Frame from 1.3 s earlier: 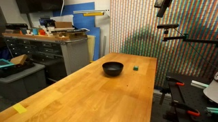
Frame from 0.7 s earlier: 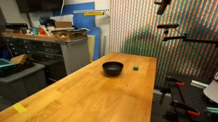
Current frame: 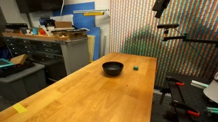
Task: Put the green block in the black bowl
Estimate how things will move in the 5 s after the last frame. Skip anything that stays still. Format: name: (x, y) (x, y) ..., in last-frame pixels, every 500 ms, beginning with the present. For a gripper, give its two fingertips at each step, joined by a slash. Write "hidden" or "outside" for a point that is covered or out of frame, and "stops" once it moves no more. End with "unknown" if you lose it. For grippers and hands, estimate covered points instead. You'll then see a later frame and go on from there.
gripper: (157, 18)/(155, 12) (154, 20)/(150, 16) (150, 24)/(145, 22) (148, 31)/(143, 31) (143, 38)/(139, 40) (142, 46)/(138, 49) (142, 53)/(139, 56) (142, 56)/(139, 60) (141, 58)/(139, 63) (140, 61)/(138, 65) (138, 63)/(136, 67)

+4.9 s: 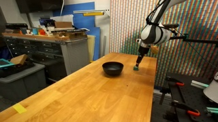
green block: (136, 68) (136, 68) (136, 67) (137, 65) (135, 60) (128, 53) (121, 52) (118, 61) (113, 65) (109, 69) (109, 69)
gripper: (139, 62)/(137, 66) (136, 64)/(134, 68) (136, 67)/(134, 69) (135, 65)/(134, 67) (135, 60)/(134, 63) (127, 53)/(126, 55) (119, 52)/(118, 54) (116, 60)/(115, 63) (112, 64)/(110, 66) (112, 60)/(107, 63) (115, 51)/(109, 54)

